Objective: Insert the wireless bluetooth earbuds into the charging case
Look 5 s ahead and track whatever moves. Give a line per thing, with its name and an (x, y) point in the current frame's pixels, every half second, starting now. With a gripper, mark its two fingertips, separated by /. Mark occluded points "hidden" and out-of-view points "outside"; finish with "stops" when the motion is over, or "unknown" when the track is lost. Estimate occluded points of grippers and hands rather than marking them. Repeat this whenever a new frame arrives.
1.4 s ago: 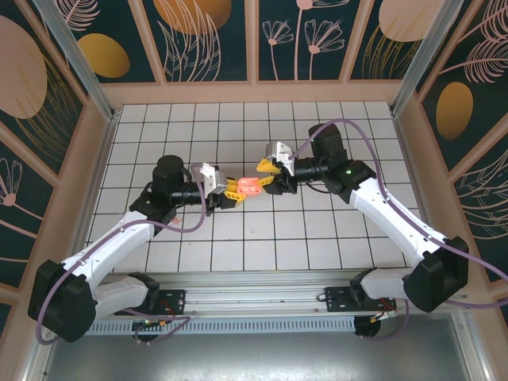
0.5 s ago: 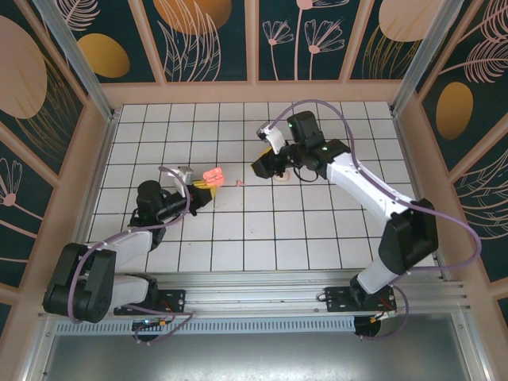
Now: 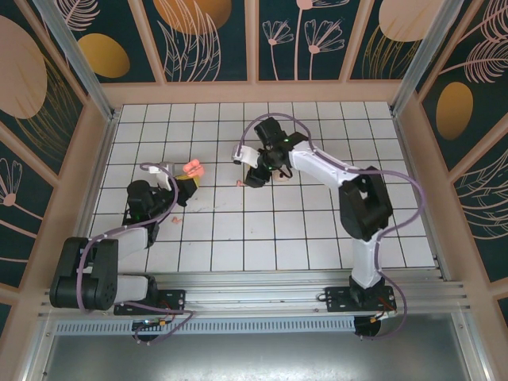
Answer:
pink charging case: (194, 170) (192, 169) (190, 169) (189, 168) (194, 169) (211, 169) (228, 167) (231, 162) stops
pink earbud: (240, 183) hidden hidden hidden hidden hidden (248, 152) (240, 152) (237, 153) (234, 155) (233, 157)
robot's left gripper: (194, 176)/(196, 177) (190, 173)/(192, 173) (189, 174)/(192, 174) (189, 176)/(192, 176) (191, 175)/(193, 176) (210, 176)/(213, 178) (228, 172)/(230, 175) (230, 168)/(232, 171) stops
robot's right gripper: (247, 181)/(250, 169) (241, 183)/(242, 171) (237, 186)/(238, 177) (238, 186)/(238, 180) (243, 181)/(244, 177) (245, 168)/(247, 165) (246, 154)/(249, 150) (240, 154)/(243, 149) (236, 156)/(238, 151) (233, 157)/(236, 152) (234, 163)/(238, 154)

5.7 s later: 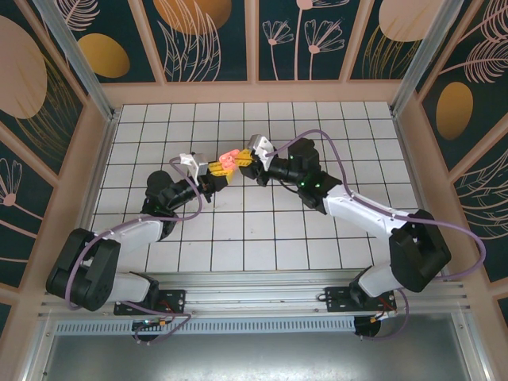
pink charging case: (229, 160) (232, 161) (233, 163) (233, 165) (233, 166) (233, 167) (234, 165) (234, 163) (232, 161) (211, 153) (175, 143)
pink earbud: (234, 160) (236, 161) (237, 163) (237, 165) (235, 166) (235, 167) (237, 165) (238, 163) (236, 160) (214, 152) (178, 141)
robot's left gripper: (229, 167)/(232, 170) (230, 165)/(232, 168) (230, 170)/(232, 173) (231, 170)/(233, 174) (231, 172)/(233, 176) (230, 172)/(232, 176) (231, 170)/(233, 174) (231, 168)/(233, 172) (231, 168)/(233, 172) (211, 155)/(213, 158) (172, 147)/(175, 147)
robot's right gripper: (236, 161)/(238, 157) (240, 164)/(243, 158) (238, 164)/(241, 154) (234, 171)/(237, 161) (233, 171)/(235, 162) (233, 169)/(234, 165) (242, 166)/(243, 163) (243, 165)/(244, 161) (243, 166)/(246, 158) (239, 168)/(243, 160) (211, 212)/(213, 202)

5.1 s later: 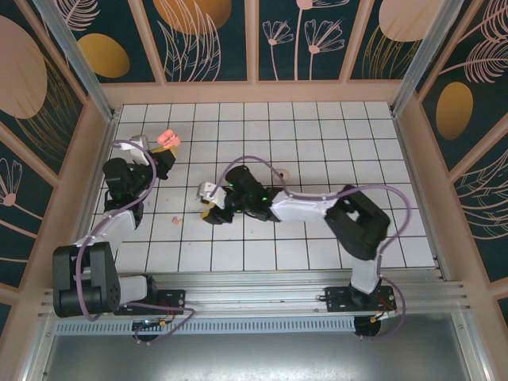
pink charging case: (168, 141) (164, 144) (164, 145) (167, 145) (171, 145) (174, 145) (177, 146) (179, 147) stops
pink earbud: (171, 139) (166, 141) (167, 143) (170, 143) (173, 143) (177, 143) (179, 144) (181, 145) stops
pink earbud: (176, 220) (176, 220) (175, 220) (188, 216) (204, 211) (217, 206) hidden hidden hidden hidden (285, 225)
robot's left gripper: (170, 148)/(173, 148) (165, 151)/(168, 150) (165, 152)/(168, 151) (165, 151)/(167, 151) (164, 150)/(166, 150) (178, 154)/(181, 154) (180, 155)/(183, 155) stops
robot's right gripper: (203, 215)/(204, 205) (182, 226)/(181, 213) (175, 224)/(174, 212) (176, 223)/(176, 216) (190, 223)/(191, 218) (225, 206)/(228, 203) (262, 211)/(266, 211) (285, 221)/(290, 222) (282, 218)/(292, 221) (285, 217)/(295, 222) (282, 222)/(292, 226)

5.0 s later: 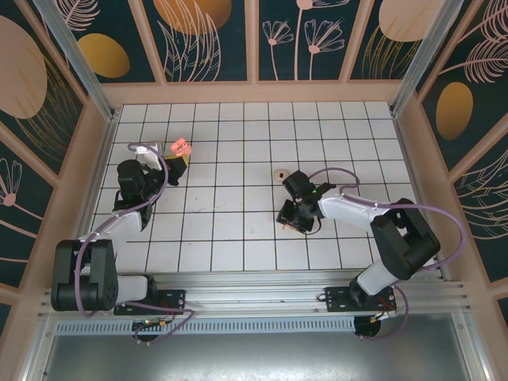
pink charging case: (181, 148) (181, 148) (181, 149) (181, 150) (181, 150) (195, 153) (224, 160) (233, 164) (232, 163) stops
pink earbud: (183, 146) (183, 146) (183, 147) (183, 148) (183, 148) (198, 151) (229, 159) (239, 163) hidden hidden hidden
robot's left gripper: (181, 156)/(184, 156) (181, 156)/(184, 156) (181, 156)/(184, 156) (182, 157)/(185, 157) (182, 157)/(185, 158) (187, 156)/(190, 157) (224, 167)/(226, 169) (233, 168)/(235, 172) (232, 168)/(234, 171) stops
robot's right gripper: (282, 222)/(292, 226) (281, 219)/(290, 223) (282, 216)/(292, 220) (280, 219)/(290, 223) (282, 222)/(289, 224) (283, 211)/(288, 213) (270, 165)/(275, 165) (245, 151)/(250, 149) (229, 154)/(233, 152) (229, 157)/(234, 154) (232, 158)/(236, 155)

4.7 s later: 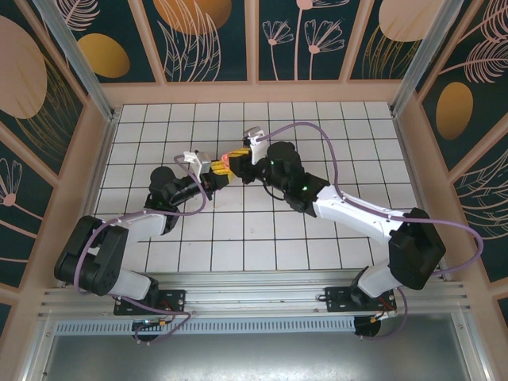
pink charging case: (231, 160) (231, 158) (230, 156) (229, 154) (225, 155) (220, 156) (217, 157) stops
pink earbud: hidden hidden (234, 154) (234, 152) (230, 153) (224, 154) (221, 154) stops
robot's left gripper: (231, 166)/(233, 169) (231, 164)/(233, 168) (229, 162)/(231, 166) (228, 161)/(230, 164) (224, 158)/(227, 161) (218, 163)/(221, 165) stops
robot's right gripper: (229, 157)/(234, 154) (232, 158)/(237, 155) (230, 162)/(237, 158) (230, 164)/(241, 158) (269, 180)/(281, 181) (278, 211)/(289, 212) (276, 210)/(283, 211) (278, 213)/(283, 212) (279, 210)/(285, 208) (274, 210)/(283, 213) (272, 211)/(281, 214)

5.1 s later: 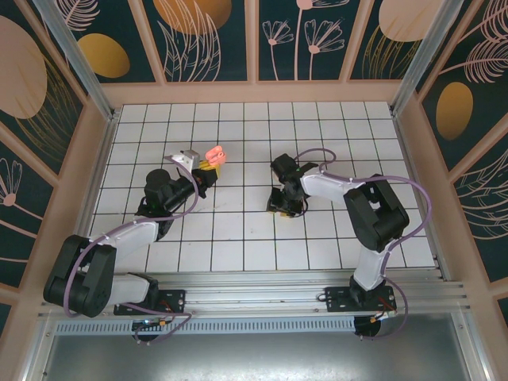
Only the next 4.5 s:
robot's right gripper: (272, 211)/(282, 214) (272, 205)/(281, 208) (271, 203)/(283, 206) (271, 207)/(281, 210) (269, 206)/(278, 209) (266, 201)/(276, 204) (270, 201)/(280, 204) (270, 203)/(279, 206) stops

